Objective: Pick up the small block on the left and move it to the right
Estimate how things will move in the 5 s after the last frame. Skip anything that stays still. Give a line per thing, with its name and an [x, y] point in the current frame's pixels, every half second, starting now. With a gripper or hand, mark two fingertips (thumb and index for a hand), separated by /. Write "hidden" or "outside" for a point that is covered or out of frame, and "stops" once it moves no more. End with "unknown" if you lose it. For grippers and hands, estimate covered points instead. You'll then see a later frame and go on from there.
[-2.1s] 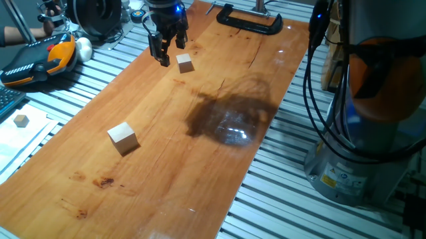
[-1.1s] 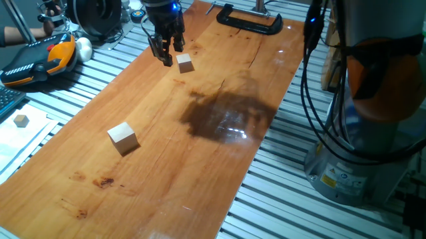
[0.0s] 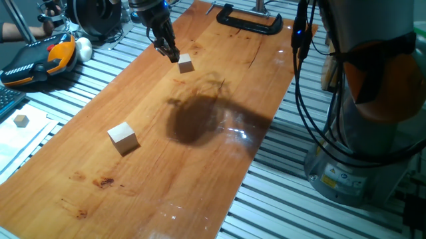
operator's hand: [51, 12]/[59, 9] [50, 12]/[58, 8] [45, 9]/[54, 7] [30, 4]/[40, 2] [23, 4]/[32, 2] [21, 3]/[29, 1] [21, 4]/[29, 1] [26, 4]/[35, 2] [29, 4]/[37, 1] [25, 3]/[33, 1] [21, 4]/[31, 2]
gripper: [175, 58]/[175, 58] [175, 58]/[175, 58] [175, 59]/[175, 59] [175, 59]/[175, 59] [175, 59]/[175, 59] [173, 54]/[173, 54] [166, 48]/[168, 41] [167, 49]/[169, 39] stops

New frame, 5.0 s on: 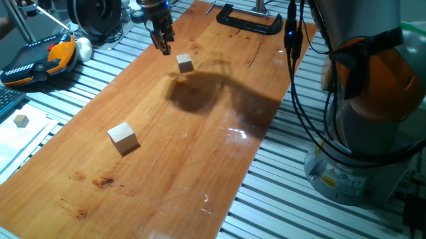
operator's hand: [21, 4]/[31, 2] [25, 5]/[34, 2] [29, 5]/[39, 3] [33, 8]/[42, 5] [36, 10]/[45, 7] [40, 12]/[48, 9] [41, 14]/[49, 11] [42, 15]/[50, 12] [42, 16]/[50, 12] [41, 15]/[50, 11] [37, 12]/[46, 8]
gripper: [167, 52]/[171, 40] [168, 52]/[171, 40] [169, 52]/[172, 37] [171, 57]/[173, 42] [175, 59]/[177, 44] [178, 62]/[180, 48] [179, 64]/[181, 50] [180, 65]/[182, 51] [181, 67]/[182, 54] [180, 65]/[181, 56] [177, 61]/[178, 52]

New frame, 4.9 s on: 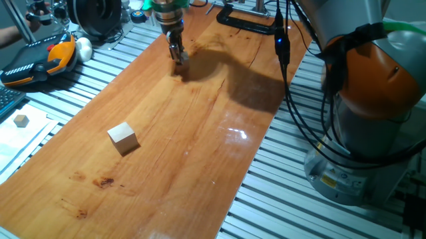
small wooden cube: [182, 61] [173, 55] [166, 52] [164, 53] [164, 52] [161, 54] [156, 56] [146, 63] [140, 75] [133, 89] [131, 101]
operator's hand: [39, 13]/[48, 9] [29, 7]/[39, 5] [20, 5]/[29, 3] [19, 5]/[28, 3] [17, 3]/[25, 1] [13, 2]/[21, 1] outside outside outside outside [15, 2]/[23, 1]
gripper: [178, 62]/[179, 53] [170, 57]/[172, 47] [161, 54]/[166, 43] [158, 54]/[164, 44] [159, 54]/[163, 44] [159, 54]/[163, 44] [152, 57]/[156, 47] [140, 64]/[147, 53] [132, 75]/[142, 65] [124, 90]/[135, 79] [120, 101]/[134, 90]

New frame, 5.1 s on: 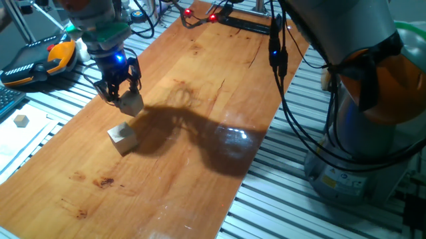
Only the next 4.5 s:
small wooden cube: [130, 104] [132, 110] [134, 114] [136, 117] [138, 115] [137, 121] [136, 124] stops
operator's hand: [15, 2]/[23, 1] [17, 3]/[25, 1] [18, 4]/[26, 2] [19, 5]/[27, 3] [20, 5]/[28, 2] [21, 7]/[29, 4] [21, 8]/[29, 4] [21, 8]/[29, 5] [20, 6]/[28, 3] [18, 4]/[26, 2]
gripper: [121, 103]/[134, 92] [121, 108]/[135, 97] [124, 118]/[139, 109] [125, 117]/[139, 107] [128, 116]/[140, 104] [126, 122]/[139, 110] [126, 125]/[140, 115] [124, 126]/[141, 114] [126, 122]/[141, 111] [134, 108]/[141, 101]

